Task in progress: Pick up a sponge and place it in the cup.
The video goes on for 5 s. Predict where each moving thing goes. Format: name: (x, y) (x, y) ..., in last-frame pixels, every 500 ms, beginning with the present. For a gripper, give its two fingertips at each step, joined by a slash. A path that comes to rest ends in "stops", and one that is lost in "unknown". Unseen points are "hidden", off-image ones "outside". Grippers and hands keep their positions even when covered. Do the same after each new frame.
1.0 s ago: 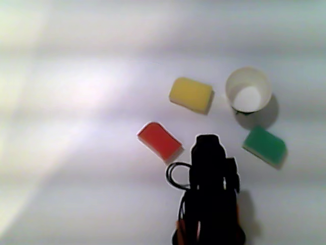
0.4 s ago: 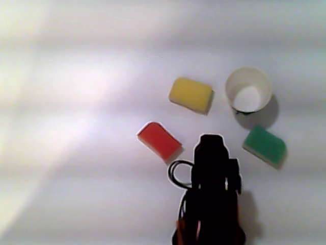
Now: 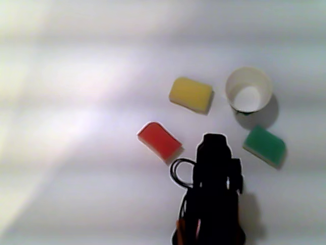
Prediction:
red sponge: (160, 142) (160, 142) (160, 142) (160, 142) (160, 142) (160, 142) (160, 142) hidden hidden (176, 136) (208, 97)
black robot gripper: (214, 153)/(214, 156) (214, 155)/(214, 158) (197, 142)/(198, 145) (162, 130)/(165, 136) (157, 124)/(160, 142) (168, 122)/(157, 149) (167, 126)/(156, 151) (162, 136)/(154, 151) (162, 141)/(157, 151) (179, 132)/(175, 141) (208, 92)/(207, 103)

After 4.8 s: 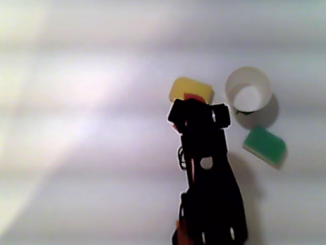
red sponge: (193, 114) (230, 72) (252, 61) hidden hidden (242, 94) stops
black robot gripper: (194, 109)/(192, 119) (228, 67)/(230, 78) (249, 57)/(252, 67) (246, 63)/(247, 81) (243, 55)/(242, 74) (213, 60)/(213, 72) (201, 73)/(202, 78) (204, 85)/(204, 88) (205, 120)/(205, 123) (206, 134)/(206, 137) (208, 147)/(208, 150)

